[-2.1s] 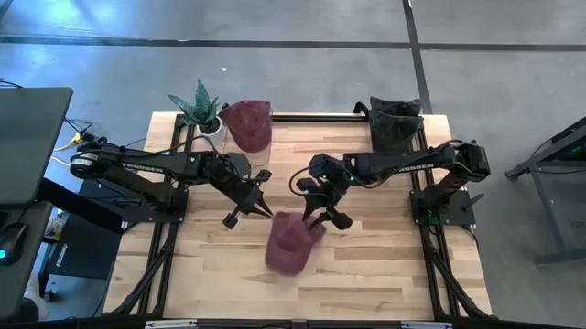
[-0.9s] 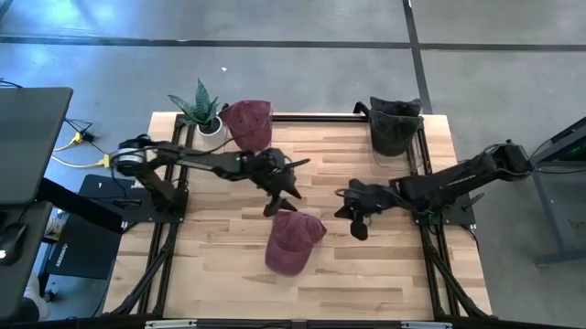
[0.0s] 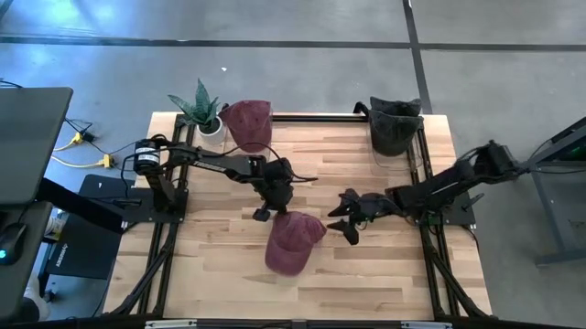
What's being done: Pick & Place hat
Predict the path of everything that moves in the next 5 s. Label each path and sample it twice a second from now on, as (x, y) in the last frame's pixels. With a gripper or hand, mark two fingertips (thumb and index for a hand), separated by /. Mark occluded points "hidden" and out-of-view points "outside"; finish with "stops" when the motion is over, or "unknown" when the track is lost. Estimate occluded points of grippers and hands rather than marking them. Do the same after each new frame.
maroon baseball cap: (294, 242) (291, 242) (293, 237) (301, 225) (299, 226) (298, 226) (299, 224) (301, 223) (302, 220) (289, 203) (261, 169)
robot's left gripper: (285, 213)/(285, 213) (285, 199)/(285, 199) (293, 211)/(291, 213) (301, 205)/(289, 219) (296, 218)/(285, 226) (306, 203)/(297, 214) (303, 217)/(292, 223) (310, 211)/(305, 215) (305, 214)/(305, 214) (286, 193)/(286, 193) (254, 164)/(254, 164)
robot's right gripper: (327, 225)/(328, 215) (312, 236)/(312, 229) (306, 222)/(306, 221) (308, 210)/(308, 210) (312, 212)/(311, 211) (311, 216)/(311, 216) (316, 207)/(316, 206) (317, 206)/(316, 205) (322, 216)/(320, 209) (327, 225)/(326, 217) (329, 218)/(328, 210)

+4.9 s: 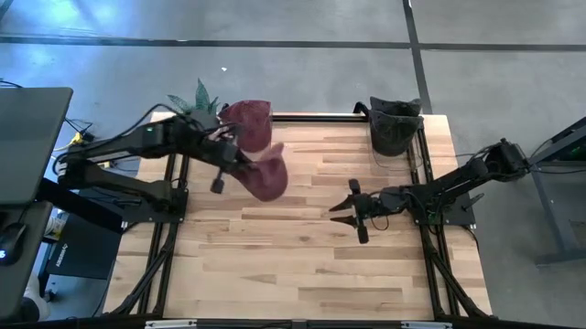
maroon baseball cap: (263, 175) (252, 147) (247, 132) (250, 138) stops
robot's left gripper: (259, 168)/(259, 168) (241, 142)/(241, 142) (243, 128)/(243, 128) (252, 130)/(252, 130) (245, 107)/(246, 118) (248, 117)/(248, 125) (239, 147)/(239, 148) (236, 163)/(236, 163) (234, 183)/(234, 183) stops
robot's right gripper: (330, 220)/(328, 212) (327, 211)/(327, 203) (326, 204)/(326, 196) (326, 204)/(326, 196) (326, 206)/(326, 198) (327, 208)/(326, 201) (345, 178)/(345, 177) (358, 185)/(358, 185) (359, 202)/(359, 202) (364, 204)/(364, 204) (368, 197)/(368, 197)

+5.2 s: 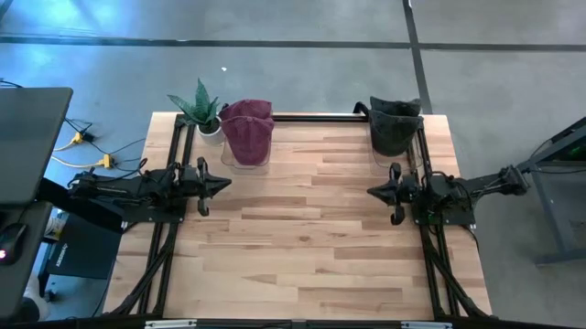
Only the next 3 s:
human hand: outside outside outside outside (0, 261)/(8, 251) (0, 250)/(6, 238) (0, 245)/(5, 232)

